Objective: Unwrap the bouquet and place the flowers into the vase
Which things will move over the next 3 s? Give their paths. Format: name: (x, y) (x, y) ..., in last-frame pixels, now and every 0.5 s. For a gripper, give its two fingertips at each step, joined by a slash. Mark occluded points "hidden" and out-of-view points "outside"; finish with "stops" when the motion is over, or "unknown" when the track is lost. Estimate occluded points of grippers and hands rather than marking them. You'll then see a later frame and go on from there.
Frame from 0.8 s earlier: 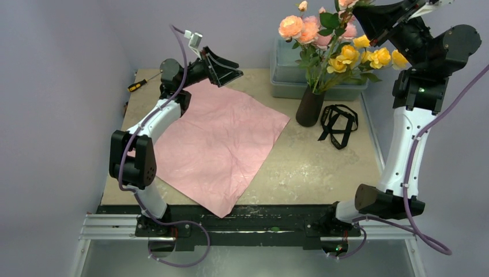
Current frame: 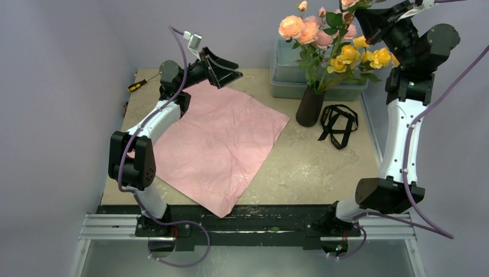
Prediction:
peach rose stem: (344, 24) (349, 27) (347, 37) (341, 50) stops
robot's left gripper: (238, 65)/(242, 73) (238, 65)/(242, 73) (238, 65)/(241, 73) (236, 68)/(241, 74) (231, 72)/(239, 75) (205, 79)/(217, 76) (159, 88)/(174, 83)
robot's right gripper: (358, 9)/(358, 9) (355, 19)/(355, 19) (346, 43)/(346, 43) (338, 61)/(338, 61) (327, 75)/(336, 71) (324, 75)/(342, 69) (320, 86)/(339, 81)

